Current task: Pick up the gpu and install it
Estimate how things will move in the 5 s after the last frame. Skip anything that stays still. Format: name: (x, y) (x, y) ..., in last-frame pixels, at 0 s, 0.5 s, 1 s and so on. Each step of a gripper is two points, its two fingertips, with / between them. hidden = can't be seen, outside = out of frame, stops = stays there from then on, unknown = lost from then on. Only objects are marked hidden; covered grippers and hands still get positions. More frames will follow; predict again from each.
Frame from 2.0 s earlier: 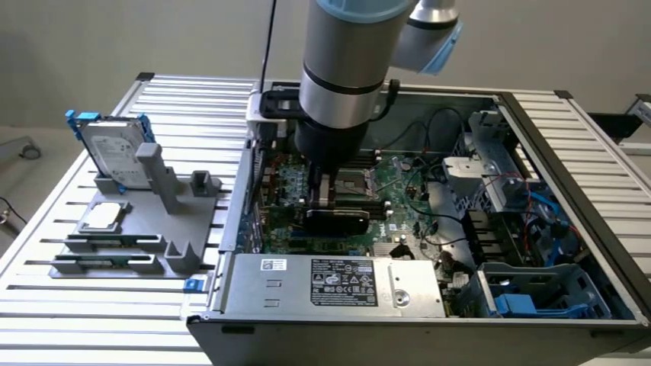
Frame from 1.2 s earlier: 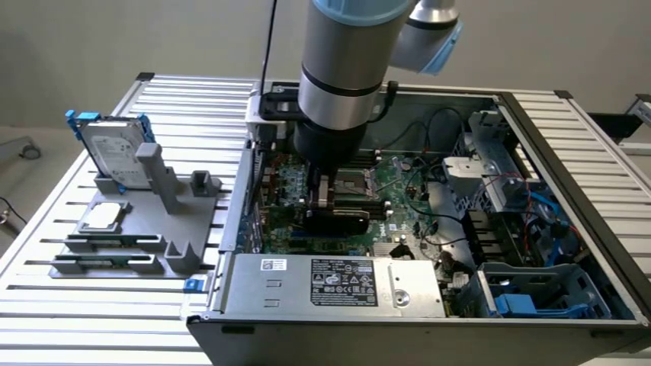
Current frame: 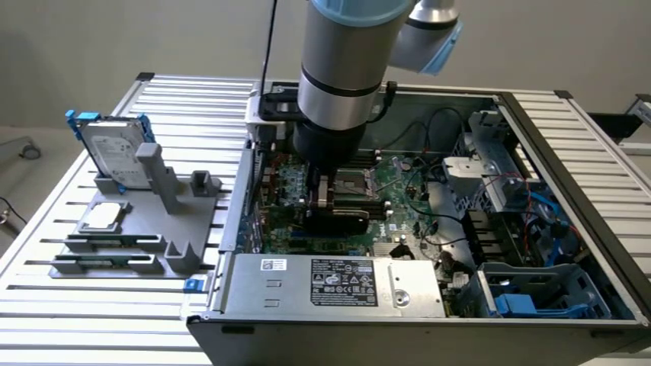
gripper: (312, 204)/(312, 205) (312, 202)/(312, 202) (312, 199)/(312, 200) (312, 193)/(313, 206) (312, 191)/(313, 210) (312, 194)/(313, 214) (312, 196)/(313, 215) (312, 198)/(313, 217) (312, 202)/(313, 221) stops

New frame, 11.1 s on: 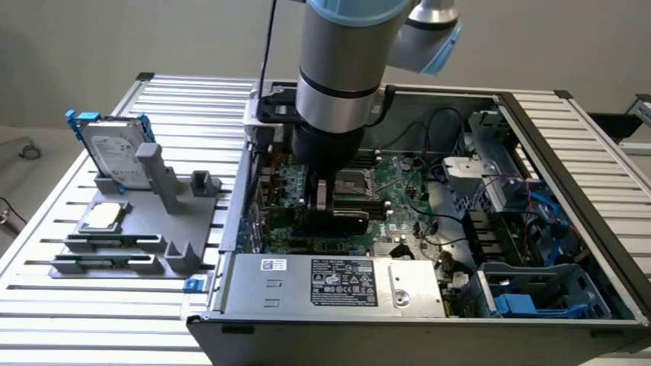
gripper: (312, 197)/(312, 221) (312, 195)/(312, 214) (312, 200)/(312, 205) stops

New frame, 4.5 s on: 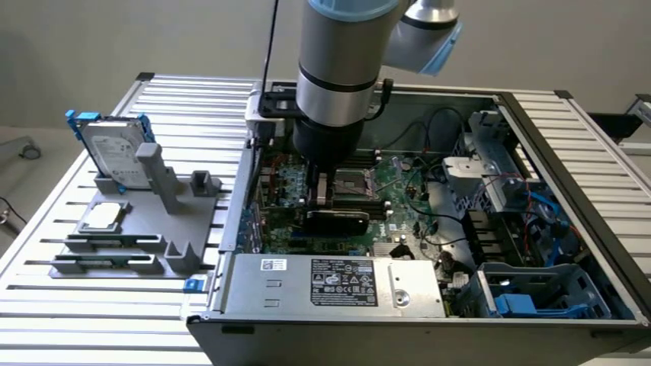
gripper: (313, 204)/(313, 204) (313, 204)/(313, 205) (312, 205)/(312, 205) (313, 205)/(313, 205) (313, 205)/(313, 206) (313, 206)/(313, 206) (312, 207)/(312, 207) (312, 206)/(312, 206) (312, 200)/(312, 200) (310, 197)/(310, 197) (303, 196)/(303, 196)

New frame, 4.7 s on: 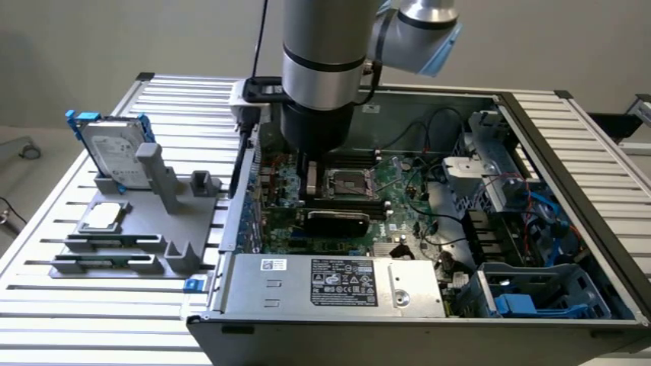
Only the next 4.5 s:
gripper: (307, 196)/(307, 197) (300, 195)/(300, 196) (294, 197)/(294, 198) (286, 201)/(286, 201) (283, 203)/(283, 203) (281, 201)/(281, 202) (279, 201)/(279, 201) (276, 200)/(276, 200) (272, 200)/(272, 200) (269, 199)/(269, 199)

